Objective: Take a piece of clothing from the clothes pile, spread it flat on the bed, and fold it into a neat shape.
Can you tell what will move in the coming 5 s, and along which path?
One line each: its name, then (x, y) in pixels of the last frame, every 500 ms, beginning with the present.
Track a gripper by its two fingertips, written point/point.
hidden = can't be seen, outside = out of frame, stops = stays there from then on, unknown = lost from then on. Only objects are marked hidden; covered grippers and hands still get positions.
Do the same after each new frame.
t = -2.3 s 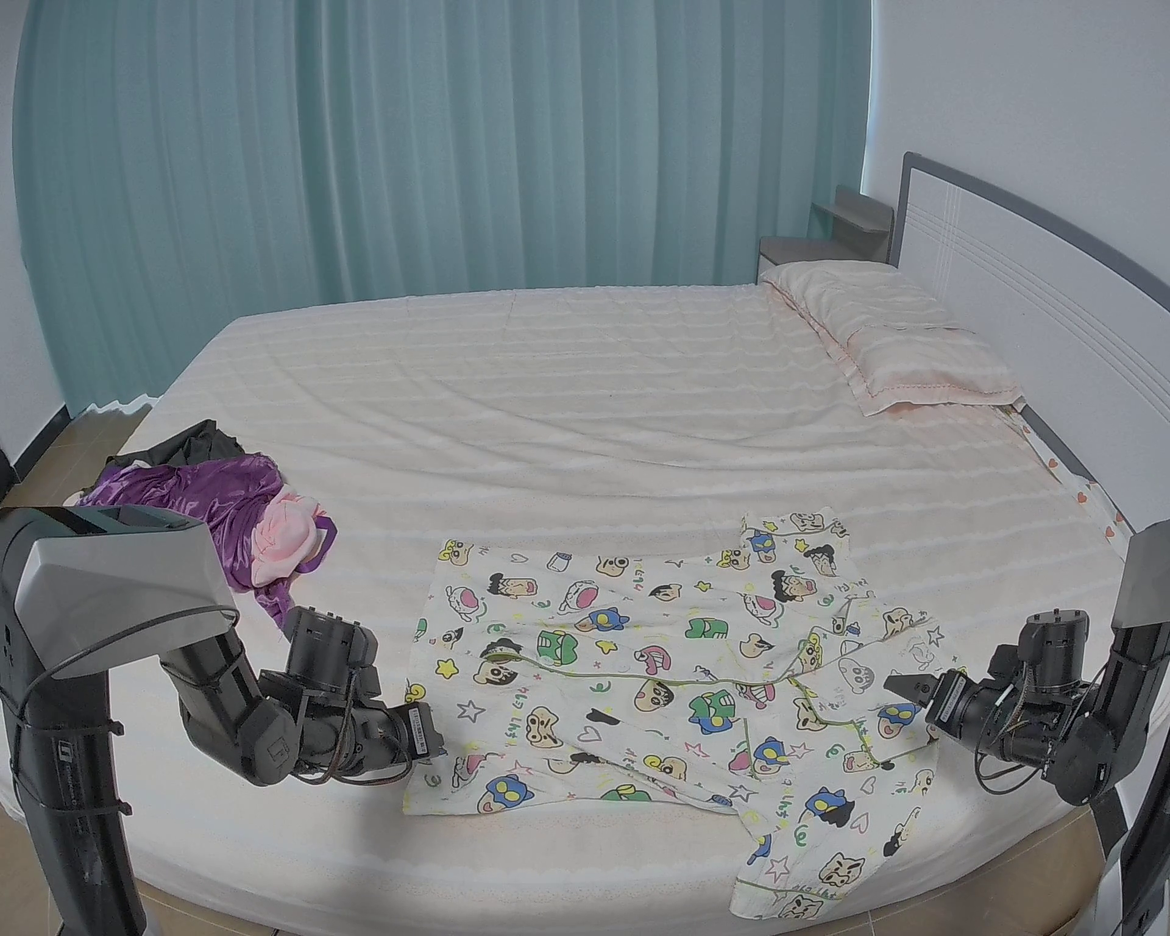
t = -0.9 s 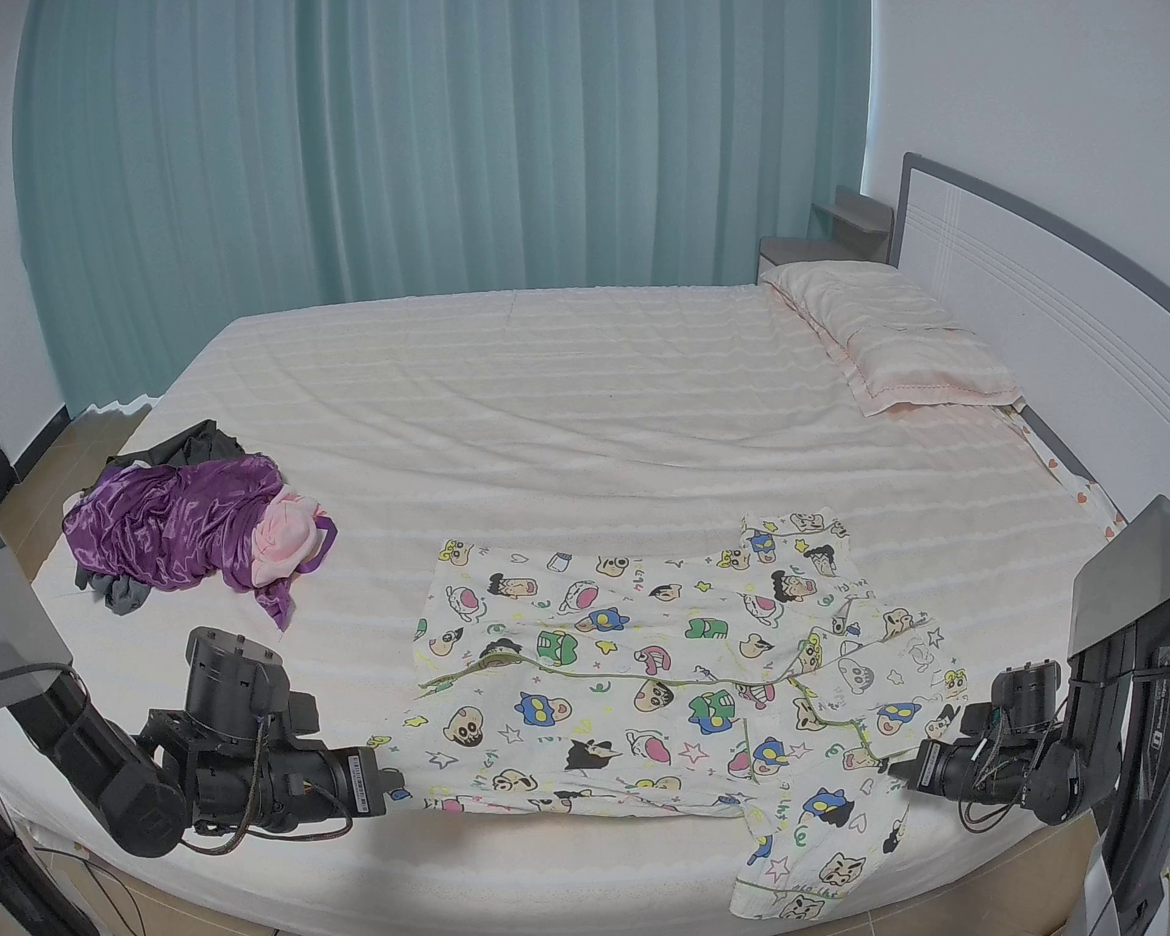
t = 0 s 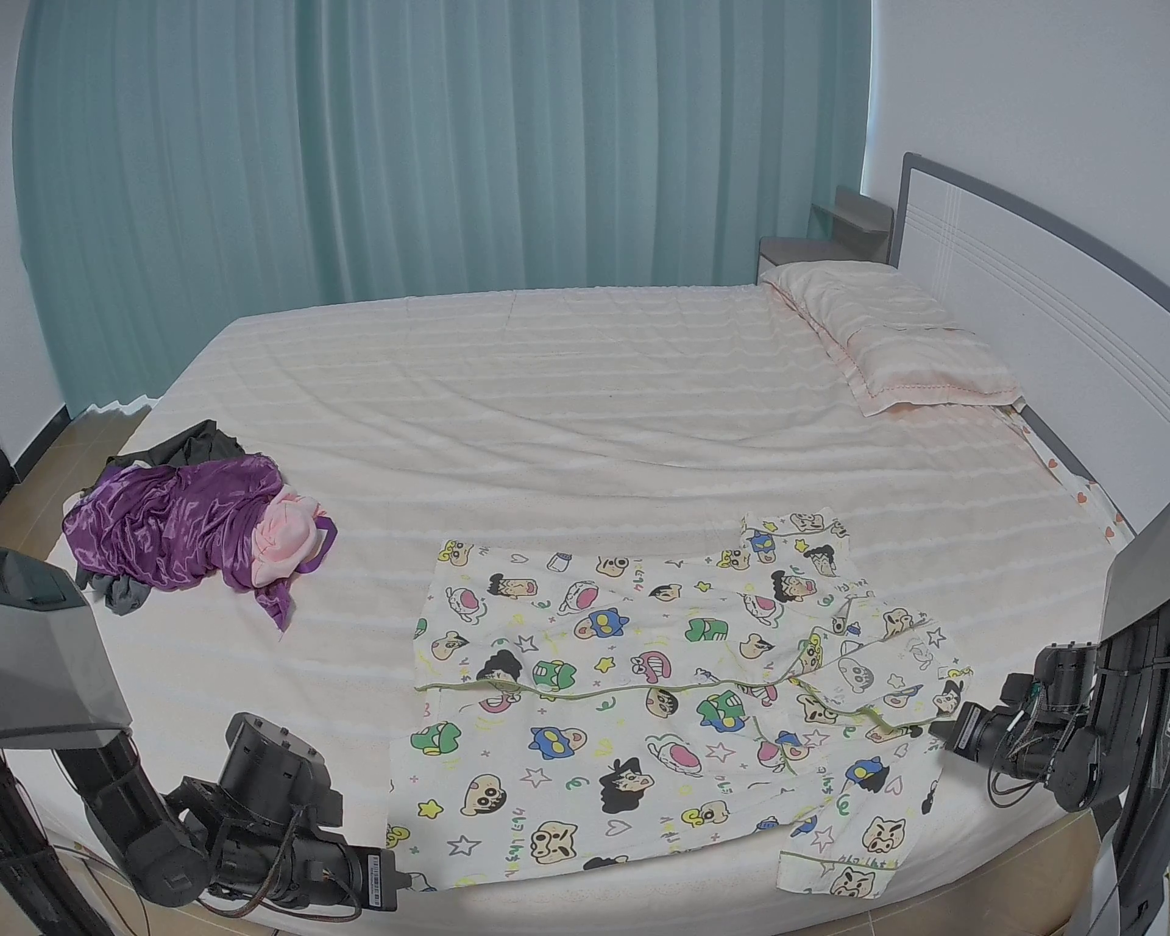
white cartoon-print pajama shirt: (669, 706) (669, 711) (669, 711) (669, 711) (669, 711) (669, 711) (669, 709) (670, 709) (671, 709) (673, 694) (679, 655)
robot's left gripper: (403, 885)/(407, 885) (360, 891)/(445, 900) (373, 769)/(448, 747) (393, 722)/(463, 698) (400, 754)/(474, 730) (432, 736)/(442, 733) (421, 708)/(424, 707) (407, 696)/(411, 695) (345, 719)/(414, 692) (354, 796)/(420, 756) (382, 814)/(451, 771)
robot's right gripper: (935, 725)/(937, 726) (935, 736)/(937, 737) (913, 729)/(961, 746) (924, 723)/(972, 741) (921, 732)/(970, 750) (918, 734)/(967, 752) (915, 735)/(964, 753) (915, 735)/(964, 752) (918, 732)/(967, 750) (920, 735)/(969, 754) (910, 744)/(961, 761)

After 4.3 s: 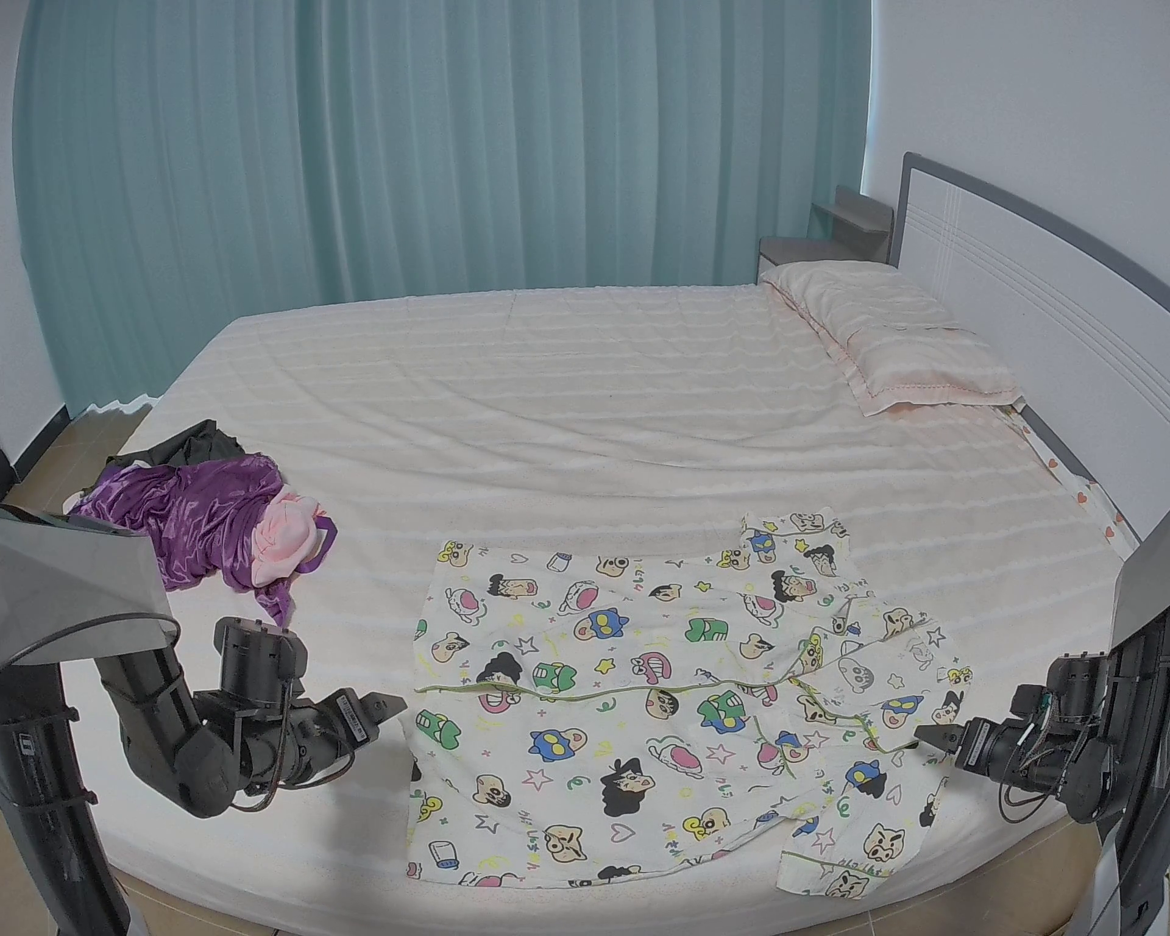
white cartoon-print pajama shirt: (671, 709) (677, 670) (680, 643) stops
robot's left gripper: (339, 753)/(403, 715) (376, 822)/(444, 783) (399, 812)/(473, 773) (431, 785)/(463, 769) (427, 776)/(431, 775) (420, 777)/(424, 775) (412, 786)/(416, 785) stops
robot's right gripper: (920, 731)/(969, 750) (915, 744)/(965, 762) (899, 743)/(950, 758) (884, 757)/(935, 771) (844, 786)/(900, 791) (855, 790)/(872, 791) (918, 757)/(921, 758) (893, 753)/(945, 752) (872, 787)/(920, 774) stops

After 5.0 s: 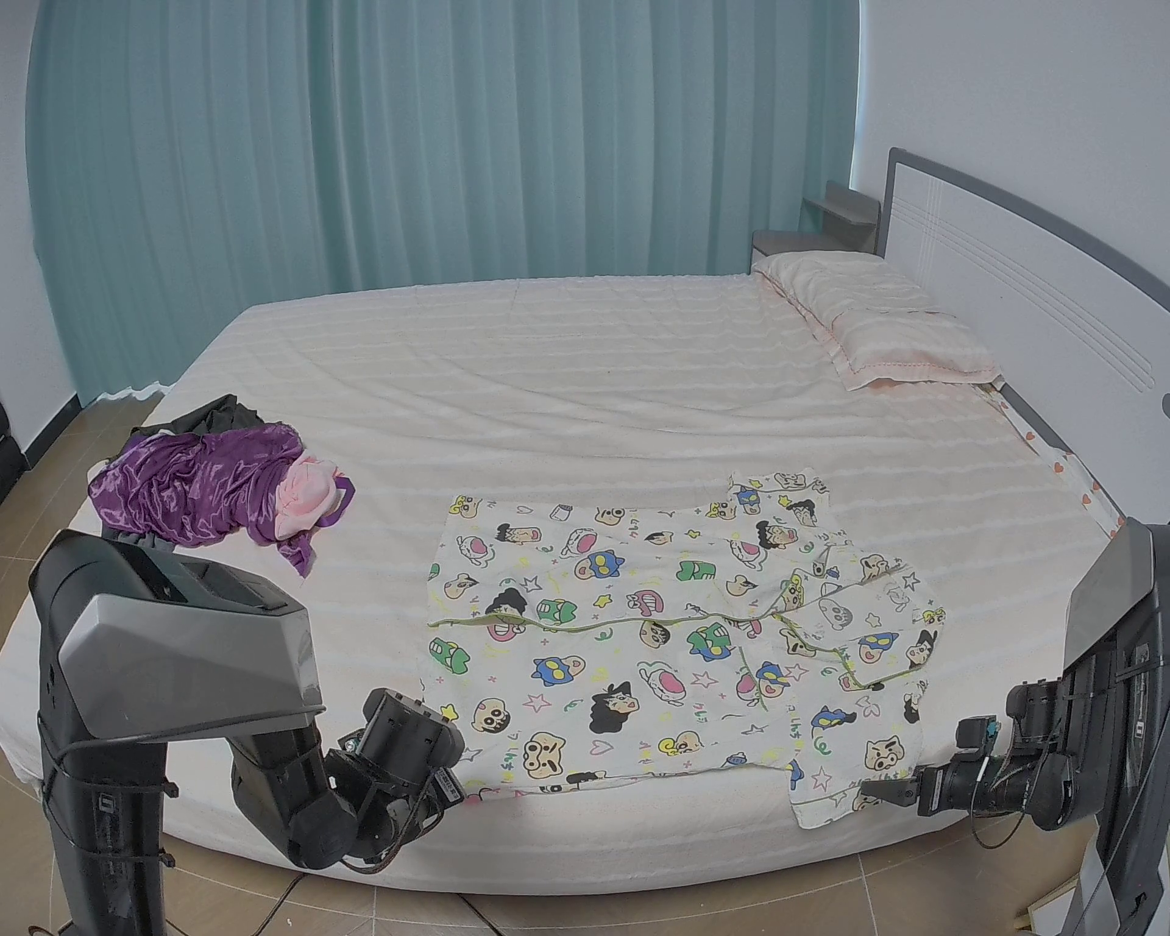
white cartoon-print pajama shirt: (680, 642) (680, 650) (679, 657) (678, 665) (672, 685) (671, 689) (671, 684) (664, 671) (661, 678) (667, 665) (667, 653)
robot's left gripper: (420, 788)/(423, 786) (420, 789)/(423, 787) (414, 789)/(418, 788) (404, 814)/(408, 813) (388, 851)/(392, 850) (403, 828)/(407, 827) (414, 796)/(418, 795) (369, 829)/(374, 828) (378, 833)/(383, 833) (401, 754)/(405, 753) (412, 706)/(416, 705)
robot's right gripper: (865, 784)/(913, 771) (889, 783)/(892, 782) (914, 801)/(917, 800) (920, 834)/(922, 833) (927, 852)/(929, 850) (931, 841)/(933, 840) (932, 785)/(934, 784) (937, 741)/(939, 741) (938, 750)/(940, 749) (930, 708)/(932, 707) (914, 656)/(916, 656)

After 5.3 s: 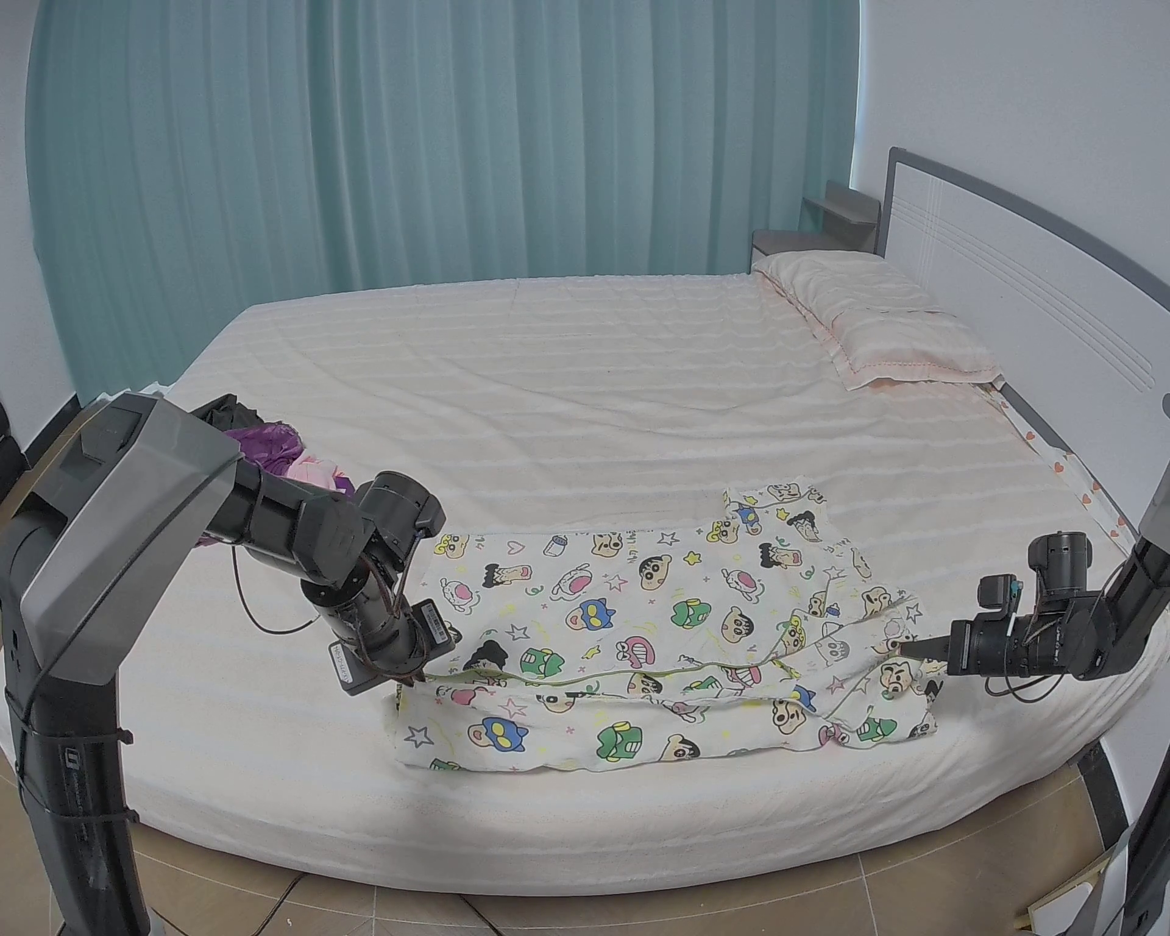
robot's left gripper: (416, 679)/(420, 677) (427, 651)/(431, 649) (424, 652)/(427, 650) (387, 674)/(454, 631) (367, 690)/(430, 624) (335, 725)/(391, 647) (329, 733)/(385, 653) (328, 735)/(384, 655) (329, 741)/(385, 662) (332, 746)/(389, 668) (334, 751)/(391, 674)
robot's right gripper: (903, 647)/(905, 647) (892, 626)/(894, 627) (887, 620)/(889, 620) (868, 611)/(911, 631) (879, 577)/(921, 631) (852, 608)/(900, 661) (838, 615)/(887, 666) (868, 638)/(870, 641) (877, 632)/(879, 634) (881, 643)/(884, 646) (859, 680)/(907, 716)

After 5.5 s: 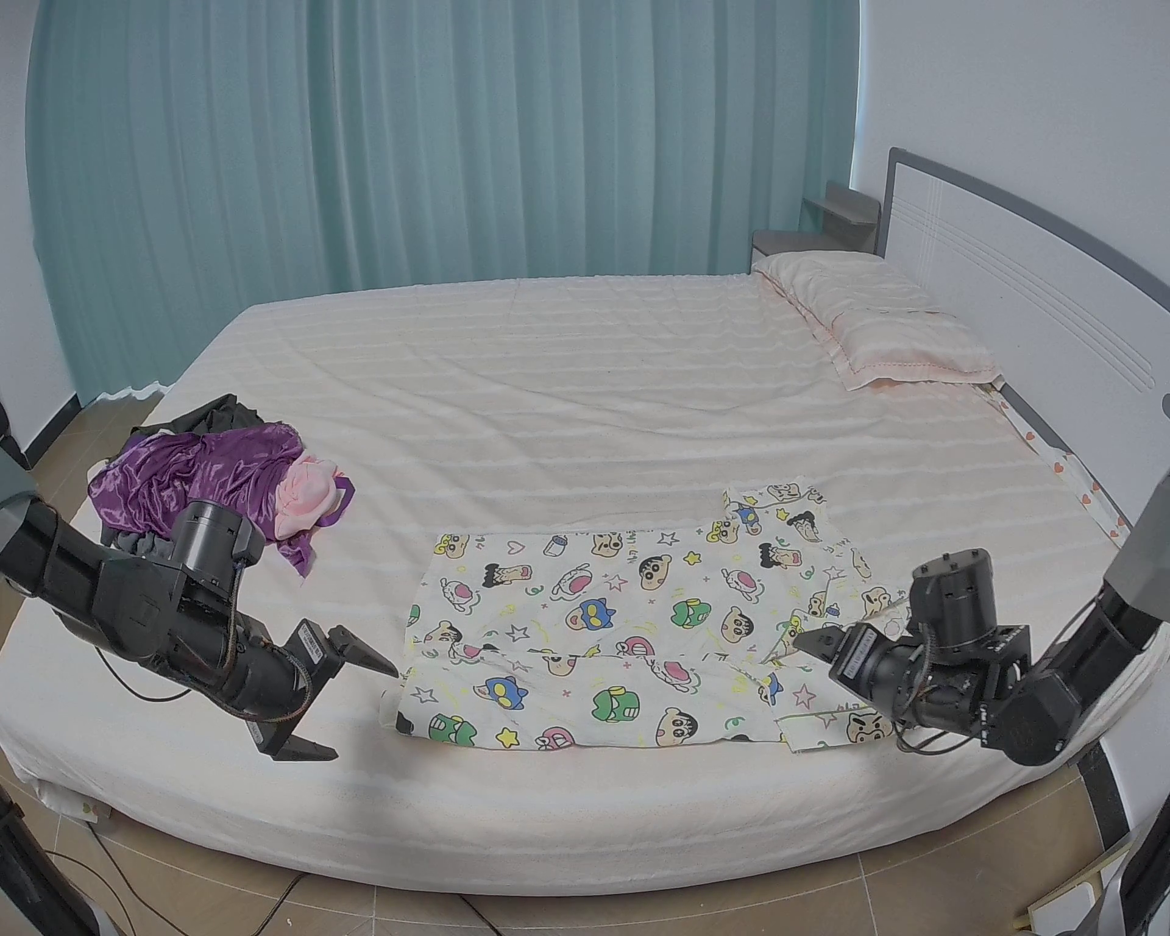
white cartoon-print pajama shirt: (665, 633) (665, 633) (665, 632) (665, 631) (665, 635) (665, 658) (665, 692) (652, 707) (636, 718) (619, 729) (616, 731)
robot's left gripper: (337, 755)/(396, 679) (344, 754)/(402, 679) (345, 757)/(403, 682) (345, 757)/(404, 683) (349, 747)/(404, 668) (351, 744)/(403, 663) (356, 745)/(407, 662) (359, 746)/(412, 663) (360, 730)/(407, 642) (350, 724)/(398, 638) (326, 665)/(387, 600)
robot's right gripper: (786, 636)/(850, 682) (670, 647)/(742, 685) (671, 626)/(739, 663) (679, 606)/(744, 644) (702, 601)/(769, 642) (746, 612)/(813, 655) (754, 607)/(821, 651) (763, 613)/(829, 658) (765, 618)/(831, 662) (770, 625)/(836, 668) (785, 636)/(851, 679)

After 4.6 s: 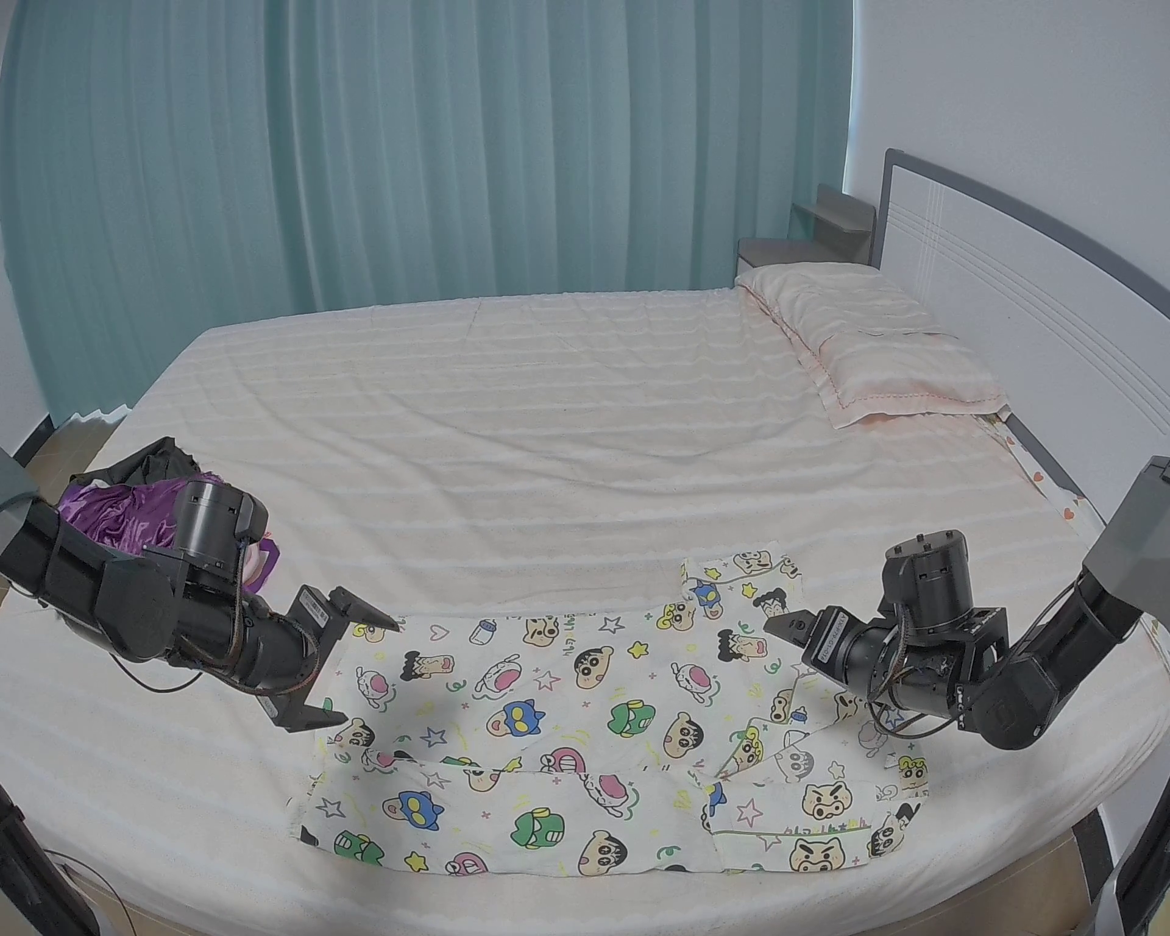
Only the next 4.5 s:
robot's left gripper: (345, 710)/(393, 625) (317, 658)/(383, 605) (326, 637)/(388, 603) (339, 637)/(397, 606) (345, 641)/(402, 611) (365, 650)/(418, 619) (395, 644)/(398, 643) (384, 631)/(387, 629) stops
robot's right gripper: (773, 626)/(840, 669) (785, 639)/(852, 681) (782, 649)/(850, 690) (782, 659)/(850, 699) (783, 662)/(851, 702) (784, 650)/(850, 692) (816, 614)/(876, 655) (812, 573)/(864, 606) (789, 581)/(837, 605) (751, 591)/(797, 611)

